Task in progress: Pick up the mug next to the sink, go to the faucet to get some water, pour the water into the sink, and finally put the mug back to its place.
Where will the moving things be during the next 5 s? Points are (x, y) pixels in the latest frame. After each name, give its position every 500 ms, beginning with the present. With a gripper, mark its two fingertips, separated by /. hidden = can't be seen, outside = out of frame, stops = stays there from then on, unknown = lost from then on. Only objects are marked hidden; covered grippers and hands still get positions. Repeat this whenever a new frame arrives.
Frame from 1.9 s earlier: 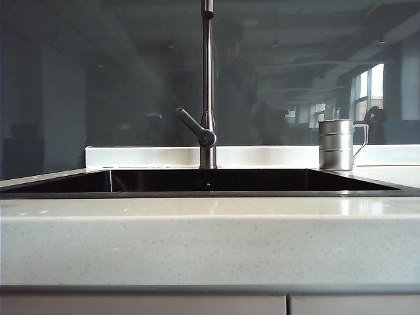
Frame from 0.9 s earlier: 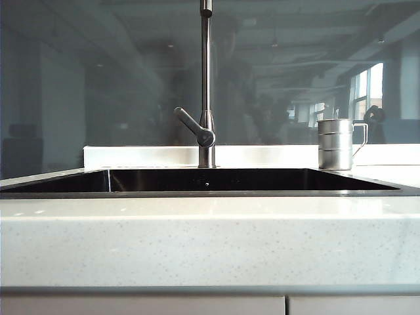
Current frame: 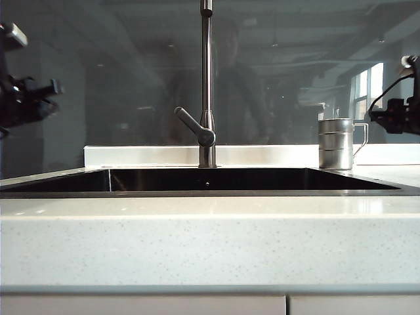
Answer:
stainless steel mug: (338, 144) (338, 144) (338, 144) (339, 144) (332, 126) (264, 79) (220, 53) (218, 51) (216, 47) (215, 42) (212, 41)
robot's left gripper: (59, 106)/(61, 106) (76, 115)/(78, 114) (76, 115)/(78, 115) (76, 115)/(78, 115) (94, 106)/(96, 106) (144, 123)/(152, 120) (170, 121)/(180, 115) (180, 105)/(188, 100) (183, 109)/(190, 103) (187, 99)/(191, 91) (186, 92)/(189, 86)
robot's right gripper: (381, 121)/(391, 121) (370, 130)/(381, 129) (359, 133)/(371, 133) (363, 130)/(368, 130) (363, 126)/(364, 126) (293, 71)/(294, 72) (246, 50)/(247, 50) (244, 46)/(245, 46) (245, 44)/(246, 44) (241, 37)/(242, 37) (239, 37)/(240, 37)

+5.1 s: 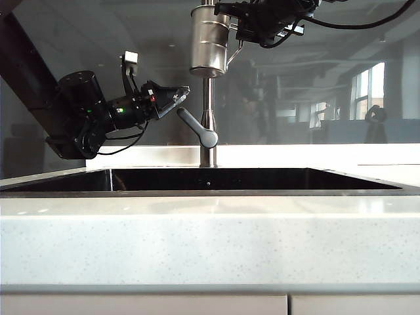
stainless steel mug: (212, 41) (212, 41) (212, 42) (212, 42) (212, 42) (212, 46) (212, 47) (212, 49) (213, 51) (228, 57) (269, 56)
robot's left gripper: (186, 93)/(189, 88) (184, 98)/(190, 94) (183, 113)/(191, 110) (185, 107)/(190, 102) (186, 108)/(191, 103) (187, 114)/(193, 111) (182, 114)/(191, 111) (182, 114)/(191, 111) (173, 109)/(185, 108) (171, 105)/(183, 103) (169, 103)/(181, 102)
robot's right gripper: (238, 37)/(239, 37) (238, 37)/(239, 37) (238, 37)/(239, 38) (238, 37)/(239, 38) (238, 37)/(239, 37) (238, 41)/(239, 42) (238, 42)/(239, 42) (238, 43)/(239, 43) (238, 44)/(239, 44) (256, 40)/(257, 39) (268, 24)/(268, 23)

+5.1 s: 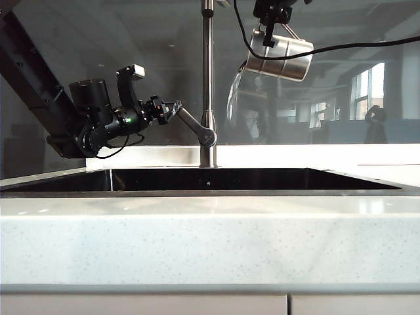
stainless steel mug: (280, 56) (285, 44) (286, 38) (286, 37) (281, 50) (281, 75) (326, 97) (368, 118) (380, 131) (377, 139) (378, 139)
robot's right gripper: (263, 23)/(264, 22) (258, 17)/(258, 16) (255, 14)/(255, 13) (254, 14)/(254, 12) (272, 17)/(272, 16) (299, 57)/(300, 57) (398, 90)/(399, 90) outside (419, 114)/outside (413, 122)/(415, 122) (414, 120)/(415, 120)

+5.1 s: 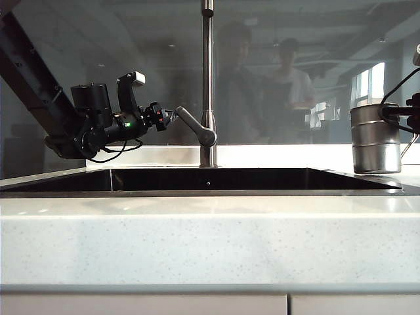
stainless steel mug: (378, 139) (380, 142) (380, 142) (383, 142) (387, 142) stops
robot's left gripper: (169, 112)/(181, 109) (169, 112)/(181, 109) (169, 112)/(181, 109) (168, 112)/(180, 109) (168, 112)/(180, 110) (169, 112)/(181, 110) (166, 101)/(178, 99) (166, 79)/(166, 79) (133, 31)/(134, 30) outside outside
robot's right gripper: (414, 120)/(415, 120) (413, 131)/(419, 131) (413, 133)/outside outside outside outside outside outside outside outside outside

